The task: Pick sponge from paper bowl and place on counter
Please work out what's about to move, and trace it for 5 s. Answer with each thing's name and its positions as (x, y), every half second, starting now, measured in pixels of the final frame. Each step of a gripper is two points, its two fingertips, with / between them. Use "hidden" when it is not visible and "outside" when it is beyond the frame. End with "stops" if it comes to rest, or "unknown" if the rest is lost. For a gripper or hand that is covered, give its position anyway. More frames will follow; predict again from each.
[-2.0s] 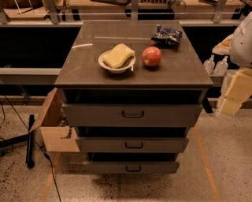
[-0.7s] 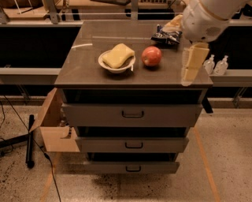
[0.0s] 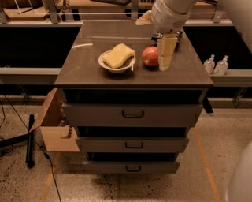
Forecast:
yellow sponge: (118, 56) (118, 56) (118, 56) (118, 56) (118, 56) (118, 56) (118, 56) (116, 56) (113, 56) (113, 54) (119, 47)
white paper bowl: (117, 62) (117, 62) (117, 62) (117, 62) (117, 62) (117, 62) (117, 62) (112, 62) (106, 61) stops
robot gripper with yellow fingers: (137, 23)/(163, 69) (125, 26)/(153, 67) (118, 26)/(147, 65) (115, 28)/(145, 65) (113, 30)/(143, 65) (109, 30)/(138, 64) (104, 31)/(134, 63) (107, 37)/(130, 61) (110, 43)/(125, 59) (114, 45)/(124, 56) (121, 39)/(131, 49)

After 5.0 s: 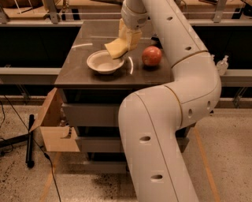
yellow sponge: (119, 47) (131, 43) (141, 37) (152, 37) (166, 44) (174, 56) (174, 73) (173, 74) (173, 69) stops
robot gripper with yellow fingers: (121, 39)/(131, 49) (133, 36)/(141, 47) (144, 32)/(151, 43) (156, 32)/(161, 44) (172, 41)/(175, 52) (181, 54)/(183, 65) (181, 73)/(181, 82) (180, 75)/(179, 84) (179, 70)/(179, 79) (180, 66)/(179, 76) (181, 64)/(179, 78)

